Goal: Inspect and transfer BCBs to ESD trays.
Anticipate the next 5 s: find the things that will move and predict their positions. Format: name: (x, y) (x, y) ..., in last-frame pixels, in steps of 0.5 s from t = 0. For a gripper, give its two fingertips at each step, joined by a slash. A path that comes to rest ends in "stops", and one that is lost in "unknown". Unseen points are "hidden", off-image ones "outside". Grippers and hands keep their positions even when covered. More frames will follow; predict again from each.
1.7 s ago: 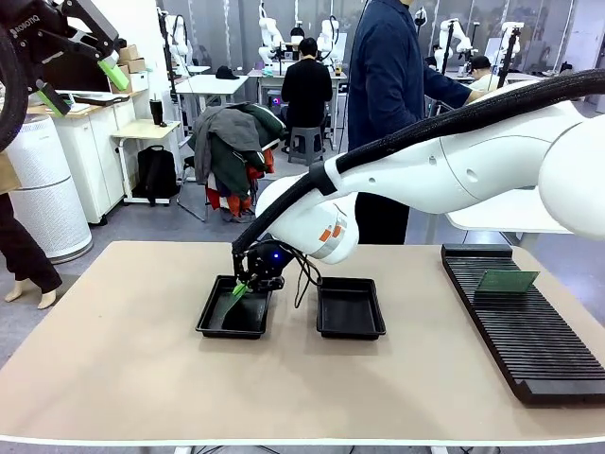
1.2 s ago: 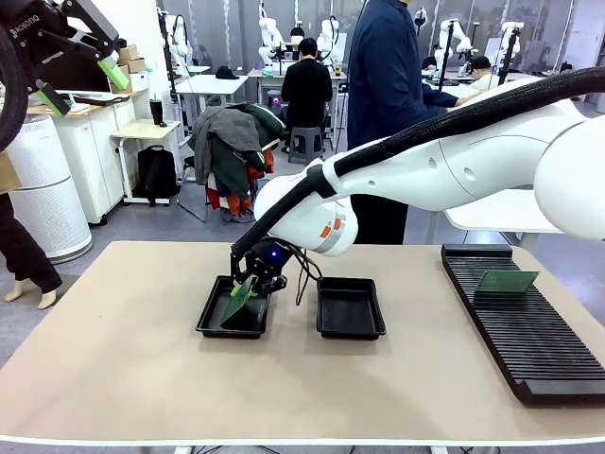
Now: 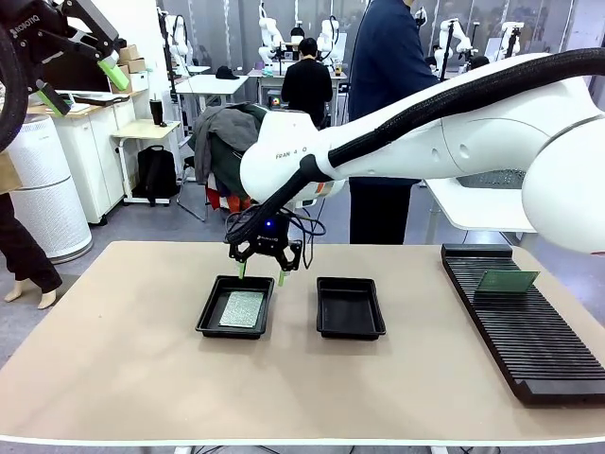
robot's left gripper: (122, 86)/(69, 110) (122, 86)/(69, 110) (122, 86)/(69, 110) (122, 86)/(69, 110) (122, 86)/(69, 110) (122, 86)/(69, 110) (122, 86)/(69, 110) (122, 86)/(69, 110) (140, 116)/(85, 135) (180, 175)/(129, 187) (218, 223)/(171, 230)
robot's right gripper: (282, 282)/(243, 274) (289, 273)/(249, 269) (289, 274)/(248, 269) (289, 273)/(248, 269) (288, 273)/(248, 269) (288, 273)/(248, 269) (288, 273)/(247, 269) (288, 273)/(247, 269) (291, 268)/(250, 263) (320, 259)/(277, 251) (336, 265)/(294, 251)

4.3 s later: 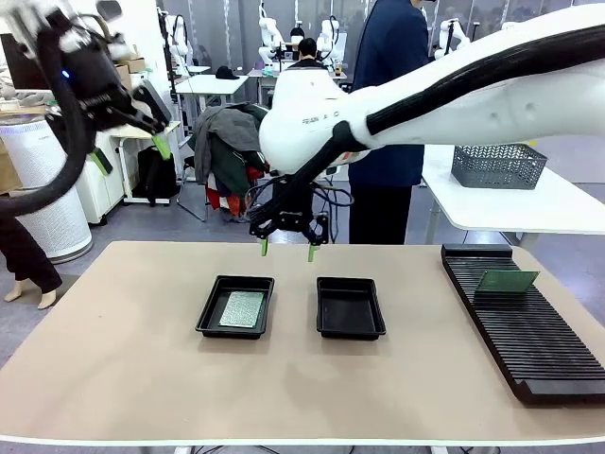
robot's left gripper: (163, 153)/(110, 168) (206, 205)/(158, 213) (223, 244)/(178, 248) (218, 268)/(176, 268) (225, 284)/(188, 281) (228, 295)/(192, 291) (230, 299)/(195, 294) (233, 301)/(197, 298) (233, 301)/(197, 297) (231, 302)/(200, 299) (223, 303)/(202, 301)
robot's right gripper: (307, 260)/(265, 254) (332, 262)/(289, 251) (339, 267)/(297, 250) stops

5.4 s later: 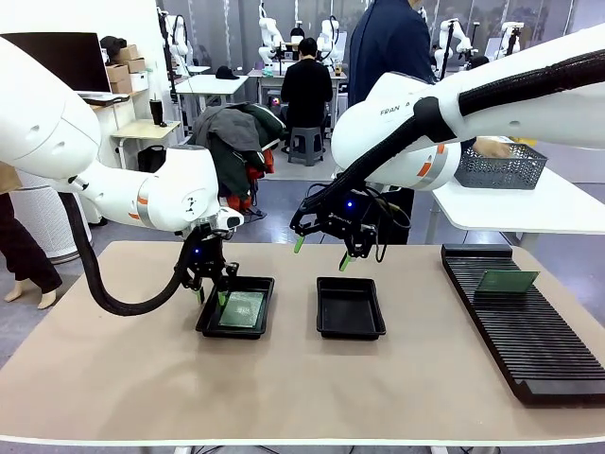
green circuit board: (242, 309) (240, 310) (239, 311) (238, 311) (238, 311) (237, 311) (231, 305) (199, 304) (152, 307) (132, 311) (133, 314)
black plastic tray: (235, 307) (234, 308) (233, 309) (233, 309) (233, 309) (232, 309) (225, 304) (193, 301) (144, 303) (124, 307) (125, 310)
robot's left gripper: (219, 303)/(205, 302) (214, 303)/(210, 303) (212, 306)/(210, 306) (212, 306)/(210, 306) (212, 305)/(210, 305) (210, 304)/(209, 304) (204, 301)/(202, 301) (169, 298)/(168, 298) (117, 301)/(116, 301) (106, 304)/(105, 304) (109, 311)/(108, 311)

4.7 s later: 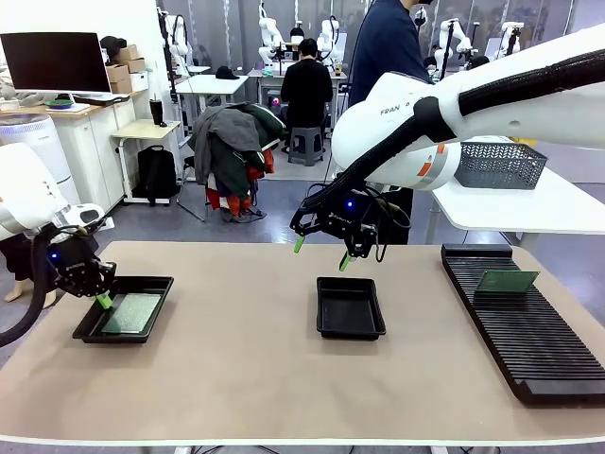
robot's left gripper: (107, 307)/(106, 307) (110, 312)/(109, 312) (111, 312)/(109, 312) (112, 311)/(108, 312) (116, 307)/(95, 311) (109, 295)/(69, 298) (102, 282)/(57, 282) stops

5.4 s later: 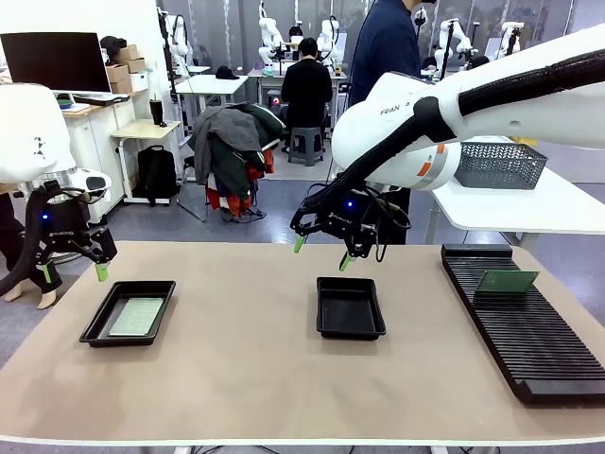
robot's right gripper: (340, 267)/(299, 250) (402, 244)/(360, 242) (510, 199)/(485, 215) (563, 189)/(571, 222) (577, 182)/(600, 218) (579, 182)/(603, 217) (579, 181)/(603, 217) (566, 195)/(591, 230) (542, 226)/(563, 258) (527, 242)/(545, 273) (513, 250)/(530, 280)

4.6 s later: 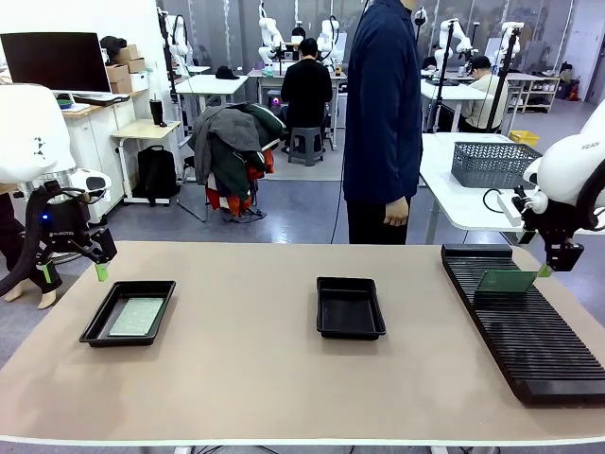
robot's right gripper: (525, 244)/(543, 275) (511, 252)/(527, 281) (503, 257)/(519, 284) (502, 260)/(517, 286) (501, 262)/(515, 287) (501, 267)/(512, 287) (502, 272)/(510, 286) (505, 275)/(509, 283) (507, 280)/(508, 281) stops

